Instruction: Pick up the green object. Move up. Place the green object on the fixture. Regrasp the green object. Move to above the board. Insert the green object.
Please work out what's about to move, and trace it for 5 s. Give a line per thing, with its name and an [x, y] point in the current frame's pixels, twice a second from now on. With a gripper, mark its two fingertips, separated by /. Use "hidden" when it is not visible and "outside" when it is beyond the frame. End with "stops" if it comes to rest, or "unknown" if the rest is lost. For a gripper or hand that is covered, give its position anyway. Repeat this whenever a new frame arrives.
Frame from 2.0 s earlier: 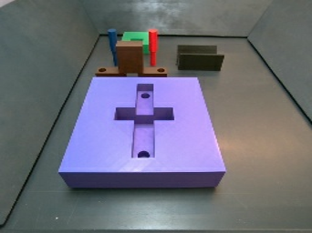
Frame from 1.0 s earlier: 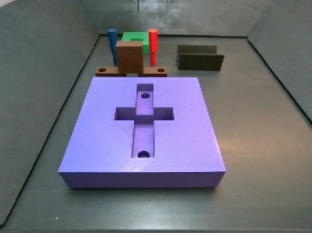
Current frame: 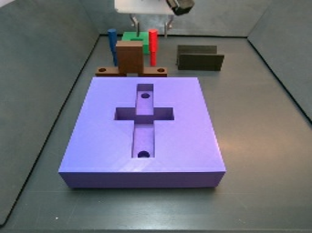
green U-shaped block: [138, 42] [138, 42] [138, 42] [139, 41] [138, 40] [138, 40] [138, 32] [136, 25] [143, 20] [152, 19] [161, 18]
gripper: [165, 37]/[139, 36] [162, 46]/[136, 45] [160, 49]/[135, 47] [153, 50]/[142, 49] [153, 49]/[142, 48] [153, 48]/[141, 47] [154, 43]/[143, 42] [152, 31]/[141, 31] [160, 26]/[148, 26] [172, 22]/[159, 22] [181, 19]/[168, 18]

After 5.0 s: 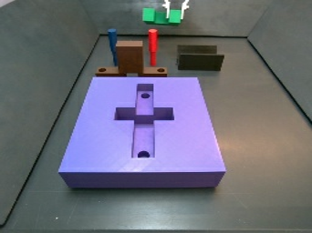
green U-shaped block: [161, 18] [170, 15] [177, 13] [187, 18] [193, 29] [199, 34] [202, 38] [205, 43] [205, 47] [203, 49] [202, 49]
gripper: [181, 19]/[168, 18] [190, 13]/[176, 13] [199, 9]/[185, 10] [209, 12]/[194, 13] [215, 24]/[200, 25] [222, 28]/[207, 29] [233, 24]/[218, 25] [233, 35]/[219, 36] [229, 43]/[214, 44] [232, 46]/[206, 47] [240, 30]/[206, 30]

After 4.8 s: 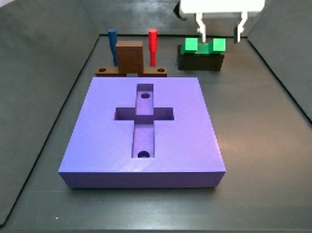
gripper: [236, 42]/[204, 44] [238, 29]/[204, 26] [230, 30]/[198, 26] [226, 26]/[195, 23] [229, 20]/[198, 21] [236, 16]/[204, 17] [234, 27]/[202, 28] [233, 34]/[201, 34] [234, 43]/[204, 44] [234, 47]/[204, 48] [224, 46]/[211, 47]

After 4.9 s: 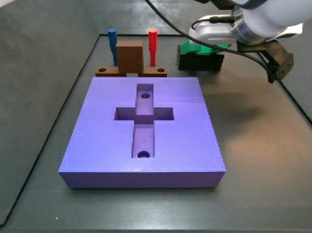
green U-shaped block: [205, 47] [204, 47] [204, 47] [210, 23] hidden hidden hidden hidden [126, 0] [156, 37] [169, 81]
gripper: [225, 46]/[212, 47] [224, 46]/[211, 47] [225, 48]/[211, 48] [227, 35]/[214, 35] outside outside outside outside outside [207, 16]/[175, 16] [206, 71]/[180, 71]

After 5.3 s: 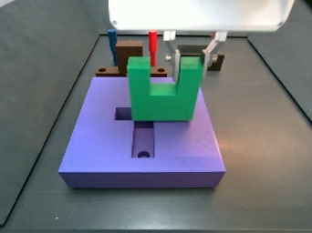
green U-shaped block: [164, 90] [149, 89] [140, 92] [145, 89] [149, 86] [151, 84] [149, 85] [147, 85] [146, 86] [145, 88] [144, 93]
gripper: [201, 77]/[176, 77] [183, 76]/[160, 76] [176, 82]/[152, 82] [187, 77]/[162, 79] [189, 69]/[164, 71] [186, 71]/[161, 72] [184, 71]/[160, 73] [183, 72]/[159, 73] [183, 74]/[158, 75] [181, 76]/[157, 77] [179, 80]/[154, 81]

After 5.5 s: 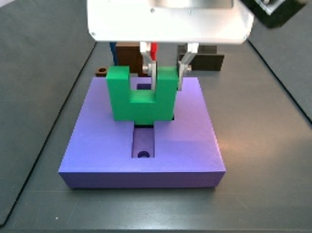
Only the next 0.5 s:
green U-shaped block: [143, 97] [145, 107]
gripper: [178, 87]/[154, 87] [177, 100]/[156, 100]

